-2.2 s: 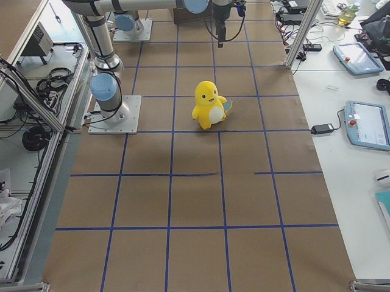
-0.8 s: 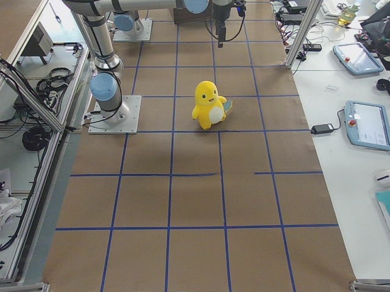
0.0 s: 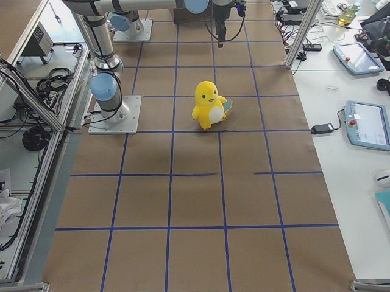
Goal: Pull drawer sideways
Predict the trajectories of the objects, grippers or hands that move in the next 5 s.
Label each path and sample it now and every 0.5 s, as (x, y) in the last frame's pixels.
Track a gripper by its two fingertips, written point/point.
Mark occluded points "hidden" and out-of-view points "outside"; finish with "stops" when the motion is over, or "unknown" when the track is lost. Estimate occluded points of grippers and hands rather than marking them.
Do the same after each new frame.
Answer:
robot's left gripper: outside/(210, 5) outside/(206, 9) outside/(202, 7) outside/(202, 5) outside/(202, 4) outside/(202, 4) outside/(202, 3) outside/(202, 1) outside/(202, 1) stops

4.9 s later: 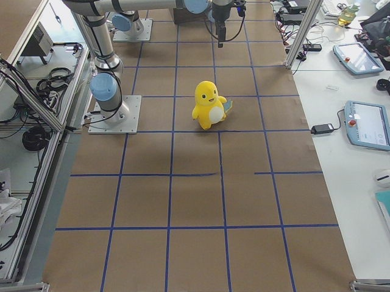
dark wooden drawer: (190, 15) (190, 15) (191, 15) (192, 15) (193, 15) (195, 15) (196, 15) stops
robot's left gripper: outside outside outside/(203, 1) outside/(204, 1) outside/(205, 3) (206, 1)/(206, 5) (207, 4)/(207, 7) (208, 5)/(207, 8) (209, 5)/(208, 8) (209, 3)/(208, 10) (211, 2)/(209, 14)

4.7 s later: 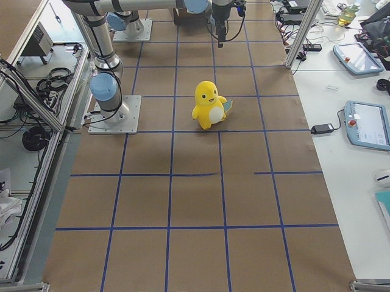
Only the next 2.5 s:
robot's left gripper: (210, 1)/(208, 12) (212, 3)/(211, 16) (213, 2)/(213, 15) outside/(206, 1) outside outside

